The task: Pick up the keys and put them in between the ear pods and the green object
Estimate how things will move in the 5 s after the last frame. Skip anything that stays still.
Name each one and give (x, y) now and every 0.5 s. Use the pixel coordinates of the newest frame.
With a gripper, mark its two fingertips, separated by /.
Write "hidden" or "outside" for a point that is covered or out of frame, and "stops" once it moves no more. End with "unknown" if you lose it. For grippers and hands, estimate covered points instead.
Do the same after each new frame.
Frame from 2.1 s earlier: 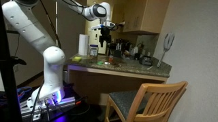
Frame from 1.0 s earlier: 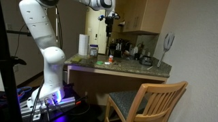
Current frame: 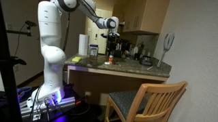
gripper: (109, 52)/(111, 52) (109, 53)/(112, 52) (112, 59)/(115, 58) (113, 60)/(116, 59) (114, 64)/(119, 63) (115, 66)/(120, 65) (114, 66)/(118, 65) (115, 64)/(120, 63) (115, 63)/(119, 62) (114, 65)/(119, 64) (114, 65)/(118, 64)

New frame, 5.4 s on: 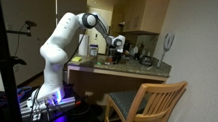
keys: (116, 64) (116, 64) (116, 64) (117, 62) (120, 57) (113, 56) (106, 56) (102, 57) (102, 58) (102, 59) (102, 61)
gripper: (114, 65)/(117, 63) (116, 64)/(117, 64) (116, 65)/(117, 64) (119, 60)/(120, 60) (115, 56)/(116, 55) (109, 57)/(109, 56) (104, 55)/(103, 54) (103, 56)/(103, 56) stops

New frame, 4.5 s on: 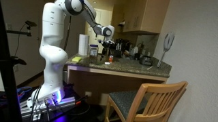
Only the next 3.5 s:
keys: (102, 59) (102, 60) (103, 63) stops

